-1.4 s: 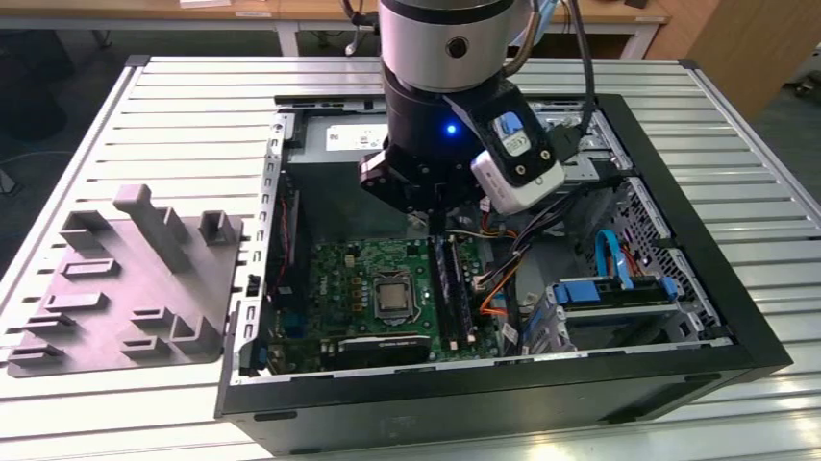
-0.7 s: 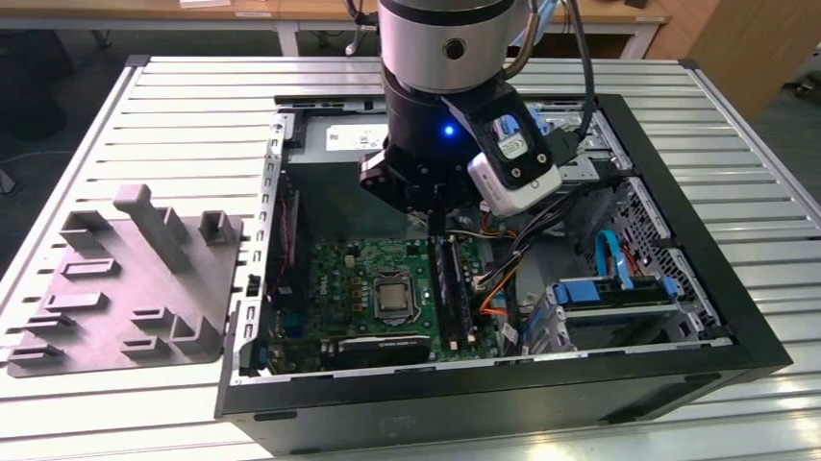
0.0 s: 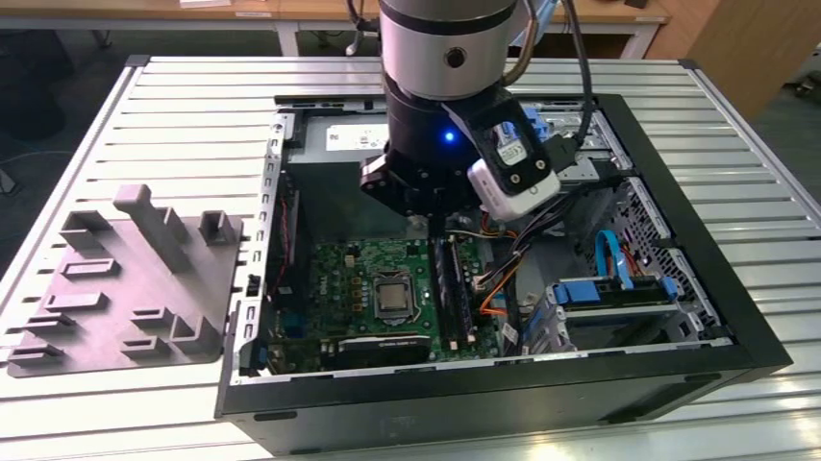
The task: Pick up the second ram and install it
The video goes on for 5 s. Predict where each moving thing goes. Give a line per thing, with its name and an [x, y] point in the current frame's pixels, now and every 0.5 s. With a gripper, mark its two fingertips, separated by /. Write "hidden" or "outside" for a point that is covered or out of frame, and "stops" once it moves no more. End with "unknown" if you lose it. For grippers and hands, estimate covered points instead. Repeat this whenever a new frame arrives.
RAM stick: [441, 264] [444, 266] [447, 268] [447, 268] [448, 268] [450, 268] [454, 268] [460, 268] [463, 270] [463, 273] [463, 277]
gripper: [439, 239]/[438, 239] [443, 242]/[441, 242] [444, 240]/[443, 240] [444, 237]/[443, 237] [445, 239]/[444, 239] [447, 239]/[446, 239] [453, 239]/[452, 239] [462, 240]/[461, 240] [464, 243]/[463, 243] [464, 247]/[463, 248] [464, 251]/[463, 251]

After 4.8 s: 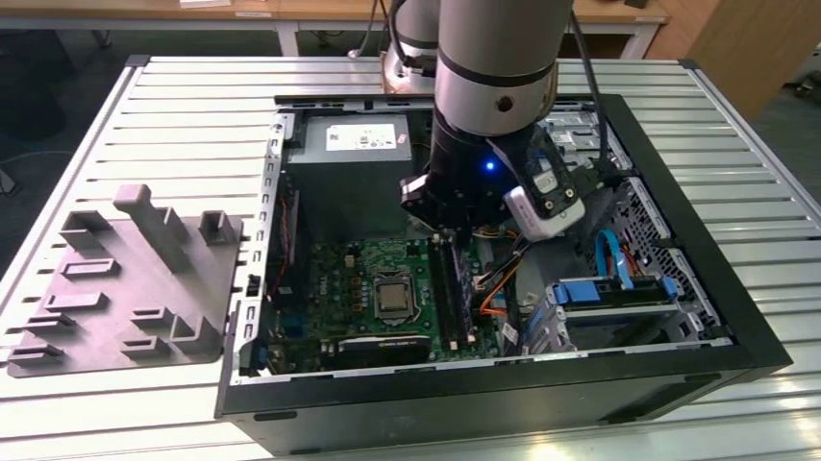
RAM stick: [463, 275] [463, 279] [463, 282] [462, 286] [461, 288] [460, 290] [459, 292] stops
gripper: [464, 249]/[463, 250] [464, 255]/[463, 255] [464, 259]/[463, 259] [463, 263]/[461, 263] [459, 265]/[458, 265] [457, 269]/[456, 269] [457, 271]/[455, 271] stops

